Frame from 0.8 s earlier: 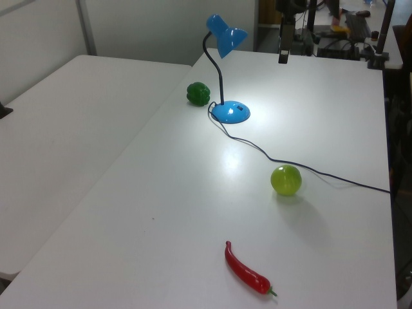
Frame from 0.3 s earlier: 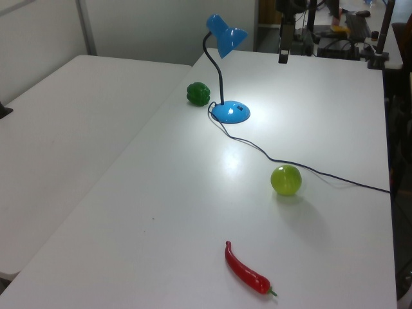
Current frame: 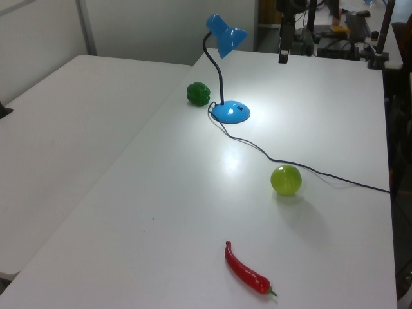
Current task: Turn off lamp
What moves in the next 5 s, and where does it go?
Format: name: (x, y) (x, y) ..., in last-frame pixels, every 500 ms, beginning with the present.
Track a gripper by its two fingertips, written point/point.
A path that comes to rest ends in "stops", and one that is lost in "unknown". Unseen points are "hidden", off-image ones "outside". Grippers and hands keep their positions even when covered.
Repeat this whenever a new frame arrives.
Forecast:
gripper: (283, 50)/(282, 62) (279, 57)/(279, 60) (279, 59)/(279, 59) (287, 75)/(287, 76) (295, 96)/(295, 96) (287, 99)/(287, 99) (275, 103)/(275, 103) (260, 105)/(260, 106) (249, 104)/(249, 104) (242, 107)/(241, 107) (240, 107)/(240, 107)

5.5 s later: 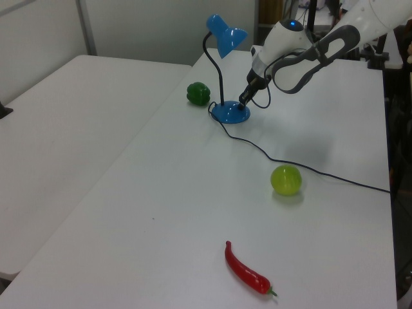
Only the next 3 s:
gripper: (241, 108)/(241, 108) (242, 109)/(242, 109) (256, 109)/(256, 109) (283, 97)/(281, 100) (302, 67)/(294, 77) (298, 44)/(288, 52) (290, 53)/(283, 63)

